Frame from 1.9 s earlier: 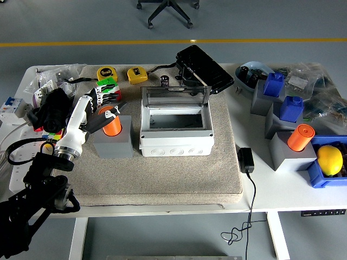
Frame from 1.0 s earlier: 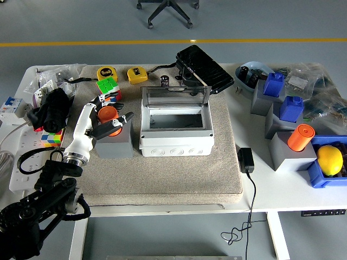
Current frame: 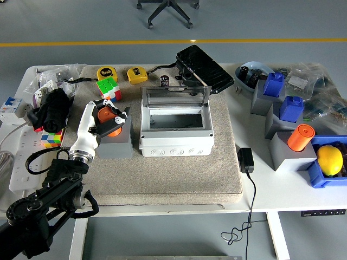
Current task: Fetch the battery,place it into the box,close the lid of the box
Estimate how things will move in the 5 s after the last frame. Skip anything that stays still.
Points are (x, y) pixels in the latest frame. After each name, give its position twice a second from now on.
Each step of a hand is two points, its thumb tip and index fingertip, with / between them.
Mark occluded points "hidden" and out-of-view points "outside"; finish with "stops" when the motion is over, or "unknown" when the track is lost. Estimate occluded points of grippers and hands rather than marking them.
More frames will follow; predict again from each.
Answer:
orange cylindrical battery: (110, 122) (113, 121) (136, 109) (171, 113) (193, 118) (193, 118) (189, 123) stops
five-fingered robot hand: (128, 108)/(119, 112) (131, 104)/(121, 110) (164, 107)/(152, 111) (191, 121)/(186, 109) (208, 135)/(207, 111) (211, 136)/(207, 111) (212, 136)/(208, 112) (217, 135)/(213, 113) (211, 126)/(204, 104) (206, 102)/(193, 78) (200, 100)/(187, 76)
human hand on the left: outside outside outside outside outside outside outside outside (43, 54)/(42, 59) (62, 42)/(60, 47) (75, 41)/(73, 46)
human hand on the right: outside outside outside outside outside outside (2, 4)/(5, 16) outside (143, 15)/(149, 23) (149, 53)/(158, 60) (153, 80)/(164, 89)

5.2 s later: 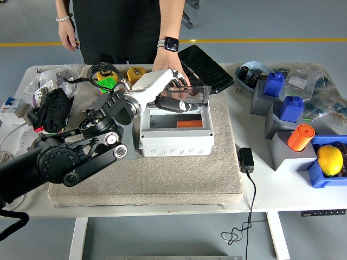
transparent box lid: (176, 96) (176, 104) (176, 115) stops
five-fingered robot hand: (197, 107)/(186, 84) (203, 115)/(193, 93) (210, 124)/(200, 103) (172, 62)/(163, 50) (87, 45)/(80, 44) (63, 38)/(59, 38) (51, 32)/(49, 33) stops
human hand on the right: (153, 82)/(164, 92) (154, 85)/(164, 94) (156, 87)/(164, 96) (98, 61)/(102, 69) outside outside outside outside outside outside outside

